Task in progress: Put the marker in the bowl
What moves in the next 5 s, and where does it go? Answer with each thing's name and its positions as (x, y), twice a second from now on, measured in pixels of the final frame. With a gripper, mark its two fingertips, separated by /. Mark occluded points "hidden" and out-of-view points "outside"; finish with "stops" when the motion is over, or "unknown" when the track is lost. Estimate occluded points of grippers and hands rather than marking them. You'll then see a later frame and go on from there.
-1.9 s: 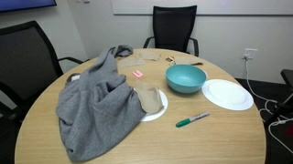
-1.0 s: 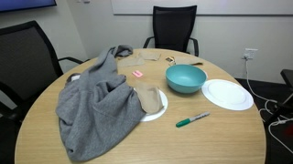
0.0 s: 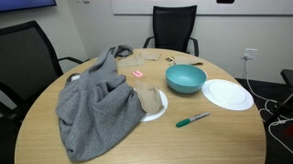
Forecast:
gripper: outside/(222, 2) (205, 18)/(221, 33) (203, 43)/(224, 59) (201, 63)/(221, 80) (197, 75)/(216, 94) (196, 84)/(214, 104) (195, 85)/(212, 104) (193, 88)/(211, 108) (191, 94)/(208, 114) (189, 102)/(206, 121) (187, 109)/(202, 126)

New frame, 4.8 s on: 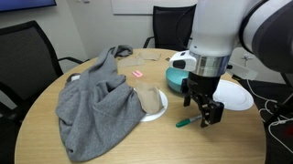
green-capped marker: (193, 119) (193, 119) (192, 119) (191, 118) (190, 104) (190, 80) (191, 63) (188, 64) (186, 69) (185, 77) (185, 83)
gripper: (187, 106)/(203, 125) (188, 112)/(200, 127) (191, 118)/(198, 126) (192, 122)/(194, 125) (186, 105)/(188, 108) (187, 79)/(188, 82) (190, 61)/(190, 63) (187, 59)/(187, 61) (182, 68)/(182, 70) (178, 66)/(178, 74) (179, 55)/(179, 68)

